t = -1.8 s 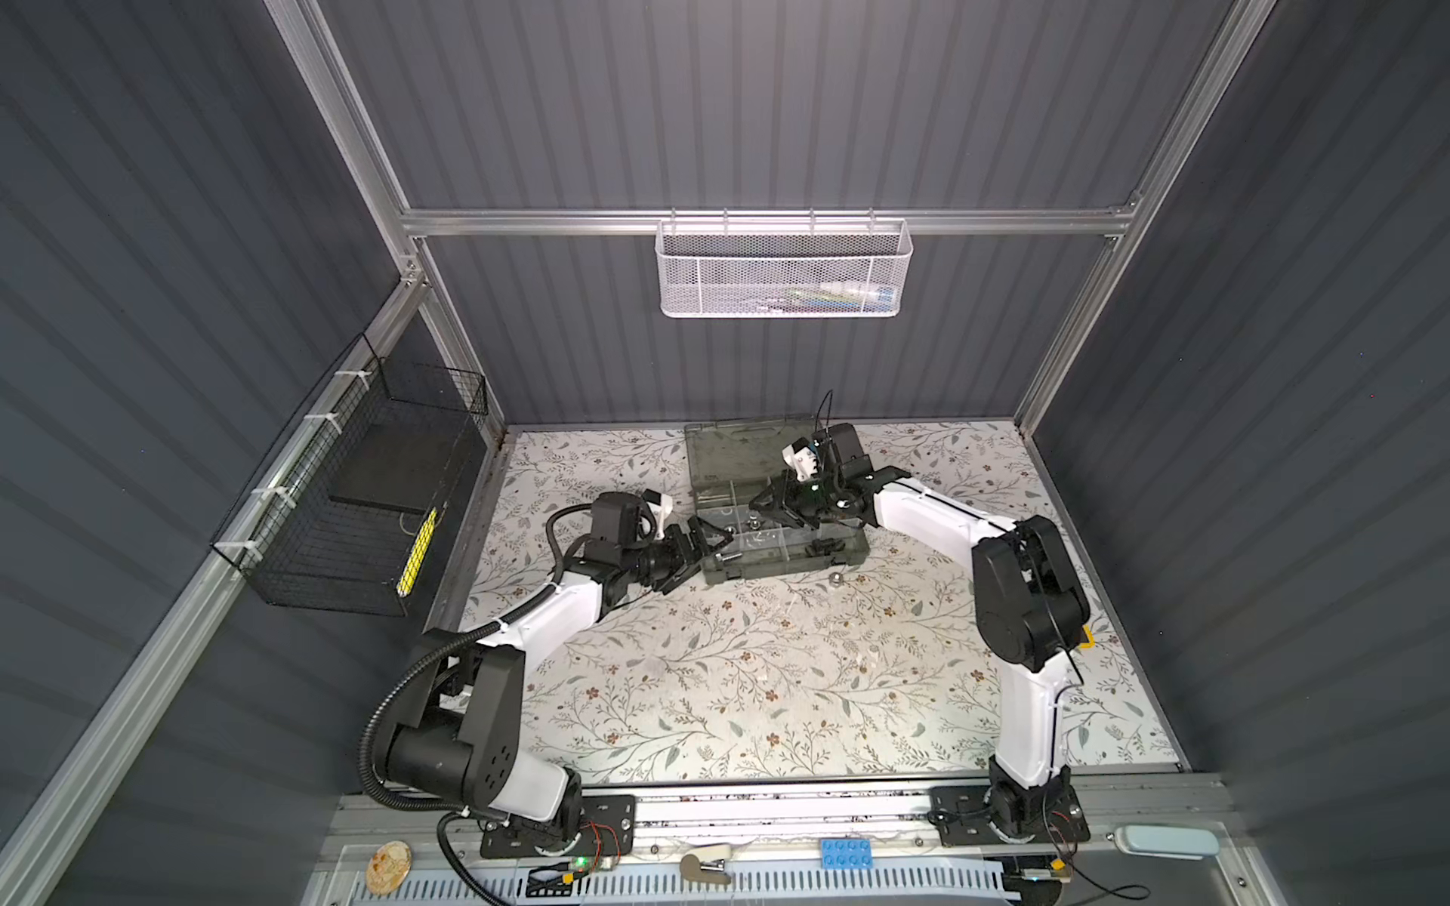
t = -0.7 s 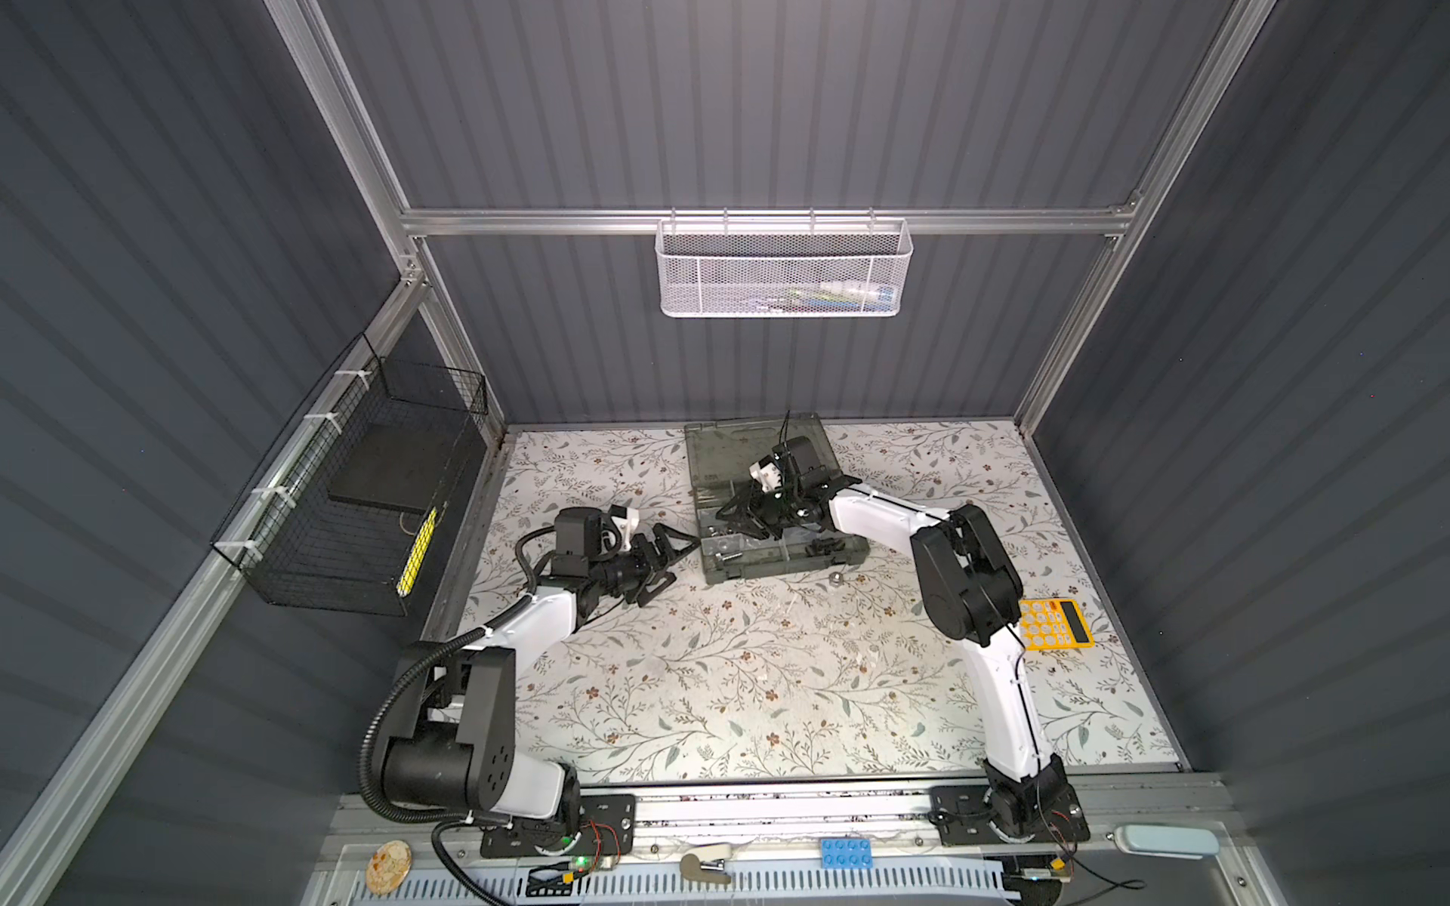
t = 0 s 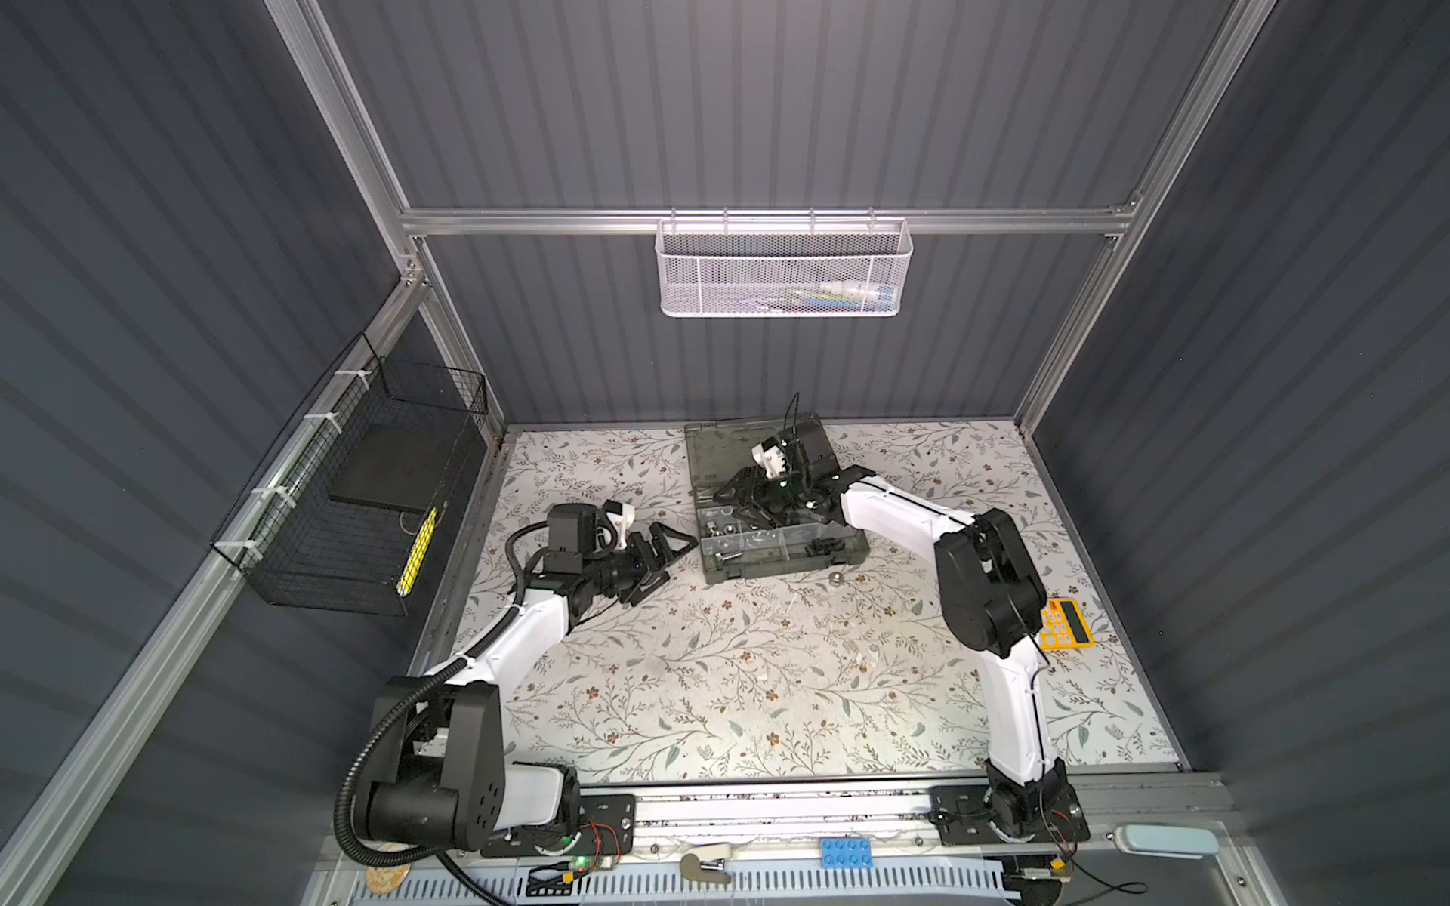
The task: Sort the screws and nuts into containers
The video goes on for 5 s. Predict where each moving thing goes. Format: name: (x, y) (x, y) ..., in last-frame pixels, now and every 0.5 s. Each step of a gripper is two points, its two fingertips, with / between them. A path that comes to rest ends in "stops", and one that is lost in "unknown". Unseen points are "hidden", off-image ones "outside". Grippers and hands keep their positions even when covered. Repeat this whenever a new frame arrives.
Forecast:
robot's left gripper: (669, 574)/(696, 543) (703, 570)/(740, 547) (755, 572)/(805, 566) (801, 578)/(852, 586) (810, 581)/(850, 595) (829, 575)/(854, 589) (832, 574)/(846, 584) (836, 573)/(846, 581) (834, 578)/(844, 585) (830, 584)/(841, 592) (831, 563)/(842, 569)
robot's right gripper: (711, 499)/(729, 514) (738, 497)/(771, 520) (822, 519)/(856, 539) (873, 552)/(909, 572) (905, 567)/(936, 596) (920, 564)/(945, 596) stops

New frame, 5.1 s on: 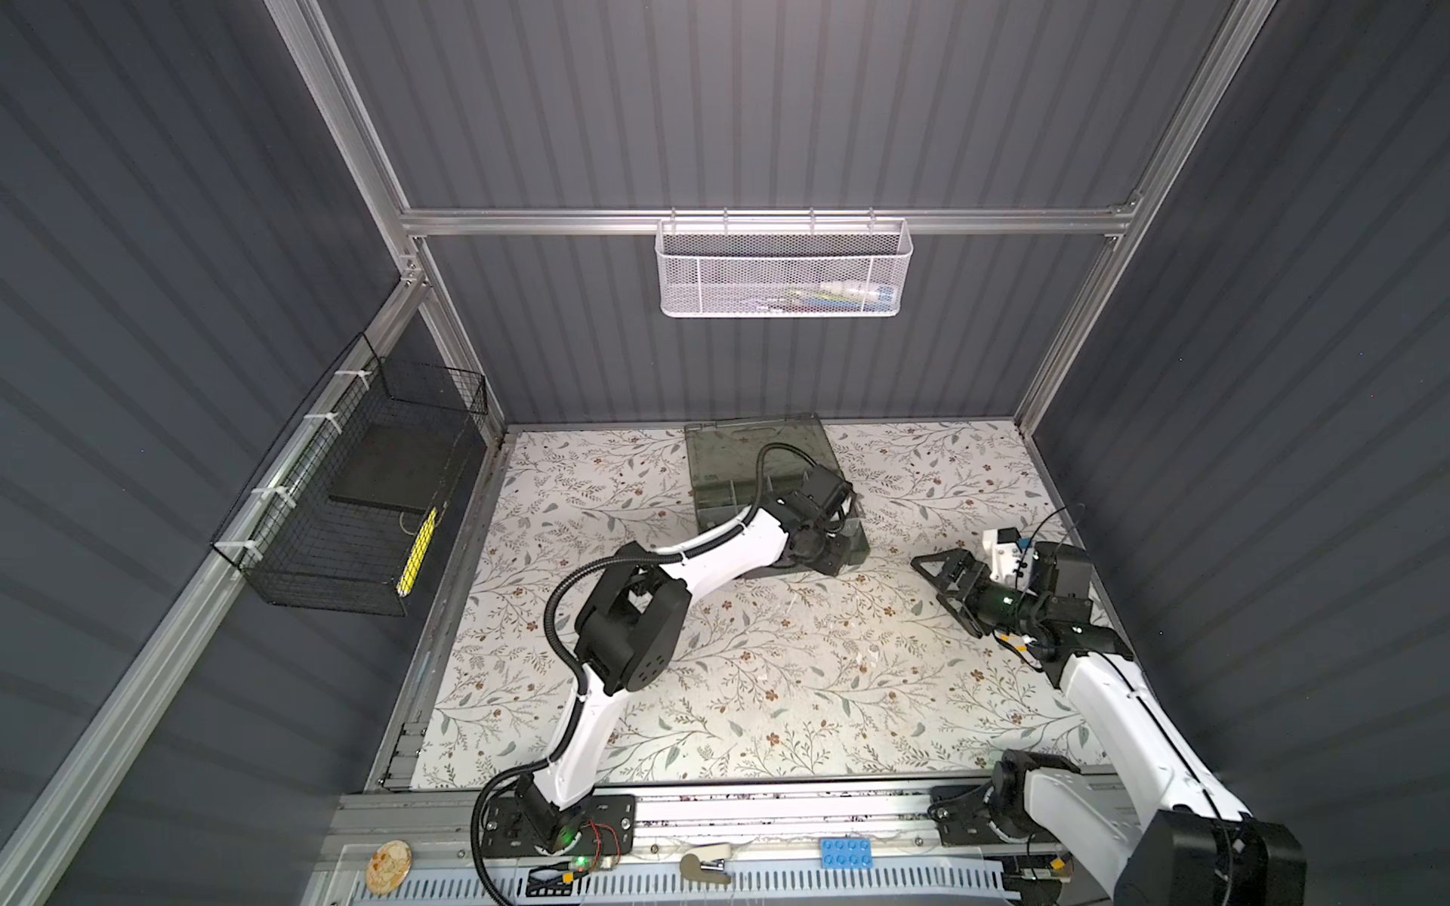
robot's left gripper: (824, 553)/(835, 558) (755, 494)/(766, 494) (718, 498)/(729, 496) (720, 520)/(732, 518) (717, 524)/(735, 520) (704, 514)/(748, 504) (692, 513)/(738, 502) (685, 524)/(731, 511) (678, 521)/(723, 507) (669, 516)/(715, 501) (611, 521)/(663, 505)
robot's right gripper: (913, 562)/(936, 595) (844, 560)/(882, 575) (797, 573)/(841, 578) (799, 568)/(845, 572) (801, 567)/(847, 571) (848, 530)/(893, 548) (827, 512)/(869, 527) (814, 529)/(855, 544) (810, 535)/(851, 551) (804, 542)/(845, 557) (883, 506)/(929, 527)

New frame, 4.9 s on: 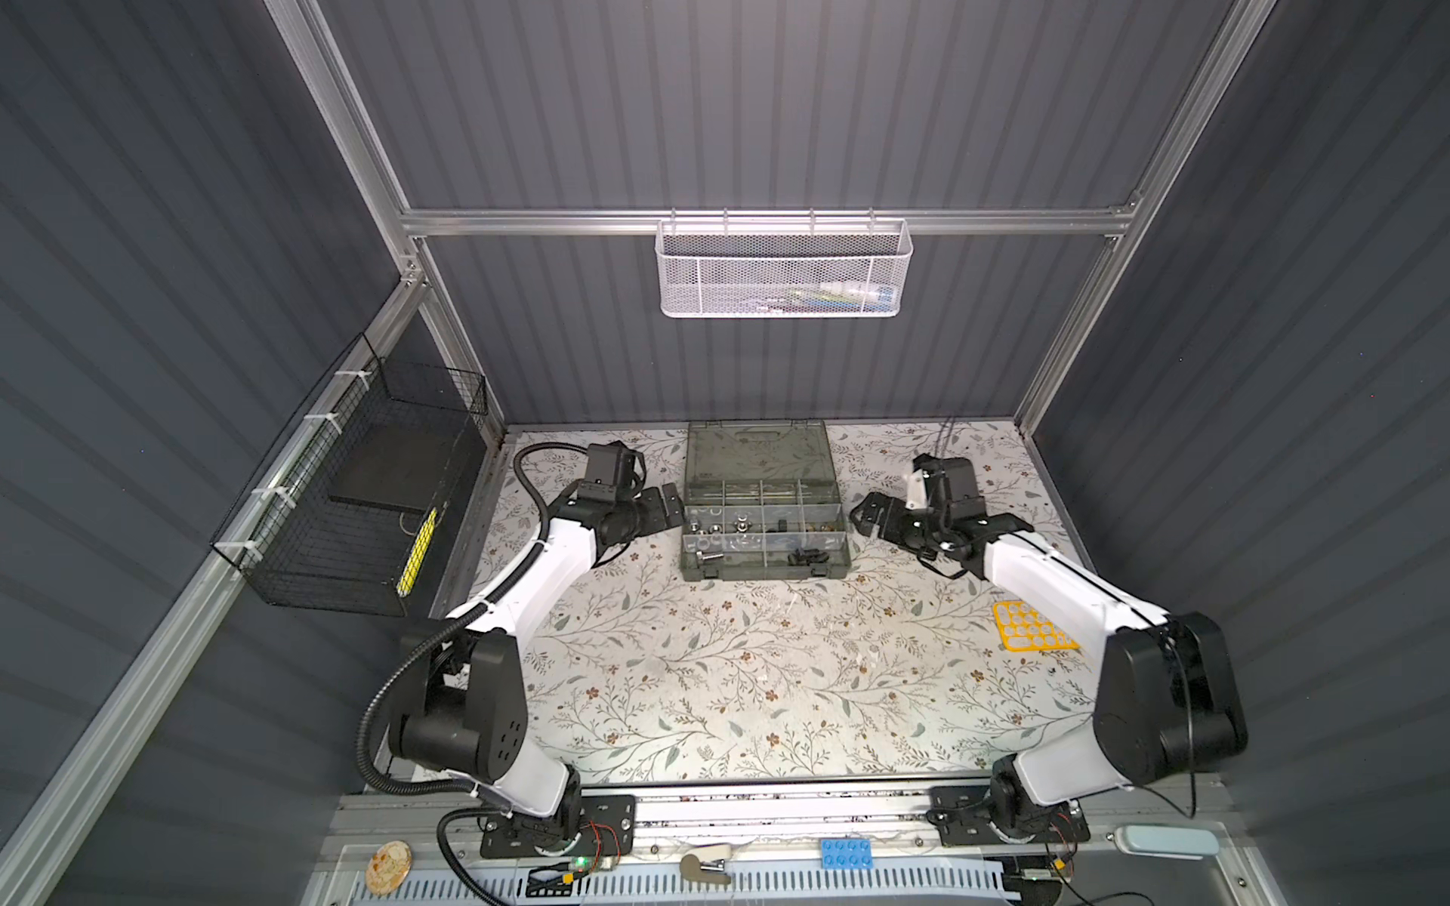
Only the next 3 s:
robot's left gripper: (629, 521)/(679, 505) (558, 543)/(613, 527) (530, 570)/(583, 555) (549, 564)/(601, 554) stops
robot's right gripper: (852, 515)/(896, 533) (962, 531)/(1014, 560) (987, 538)/(1044, 565) (993, 537)/(1052, 564) (982, 545)/(1041, 568) (941, 540)/(999, 546) (958, 530)/(1015, 543)

